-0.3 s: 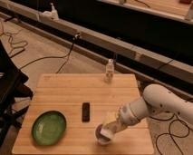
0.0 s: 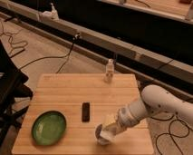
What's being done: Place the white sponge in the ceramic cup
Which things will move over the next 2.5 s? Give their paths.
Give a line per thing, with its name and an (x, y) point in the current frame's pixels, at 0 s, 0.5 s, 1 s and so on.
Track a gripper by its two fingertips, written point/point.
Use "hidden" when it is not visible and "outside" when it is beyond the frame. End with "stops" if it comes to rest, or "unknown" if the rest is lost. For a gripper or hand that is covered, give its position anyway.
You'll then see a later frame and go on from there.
white sponge: (108, 133) (107, 134) (105, 134) (105, 132) (103, 132) (99, 132)
robot's right gripper: (106, 129)/(108, 129) (102, 130)/(106, 131) (97, 127)/(112, 134) (95, 125)/(114, 134) (96, 125)/(116, 134) (99, 121)/(120, 129)

